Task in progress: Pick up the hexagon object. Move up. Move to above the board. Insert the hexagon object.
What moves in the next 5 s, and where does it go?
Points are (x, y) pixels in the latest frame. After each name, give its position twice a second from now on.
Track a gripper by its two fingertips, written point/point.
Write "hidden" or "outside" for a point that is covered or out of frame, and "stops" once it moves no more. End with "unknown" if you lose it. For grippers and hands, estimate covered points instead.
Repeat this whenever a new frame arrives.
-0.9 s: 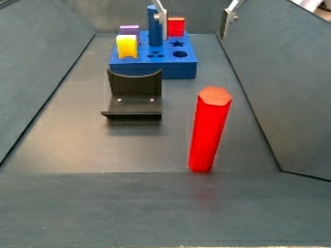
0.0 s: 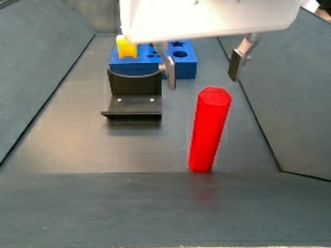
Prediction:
red hexagonal peg: (209, 129) (209, 129) (209, 129) (209, 128) (207, 128) (209, 120) (213, 107) (228, 83) (254, 46) (258, 18) (229, 3)
gripper: (176, 86)/(229, 79) (172, 116)/(224, 102) (178, 126)/(231, 111) (195, 123)/(219, 117) (197, 123)/(221, 117) (196, 122)/(220, 116) (199, 100)/(225, 95) (214, 76)/(243, 71) (239, 31)/(272, 28) outside outside

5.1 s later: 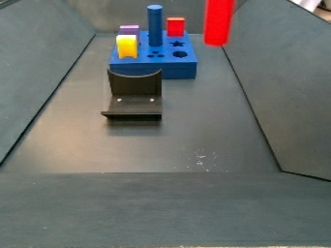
red hexagonal peg: (221, 0) hidden hidden hidden hidden (182, 8) (181, 13) (181, 20) (181, 24) (182, 24) (183, 25)
gripper: outside outside outside outside outside outside (173, 4)/(189, 4) (174, 11)/(189, 11) (175, 11)/(190, 11) (175, 10)/(190, 11) (177, 14)/(192, 15)

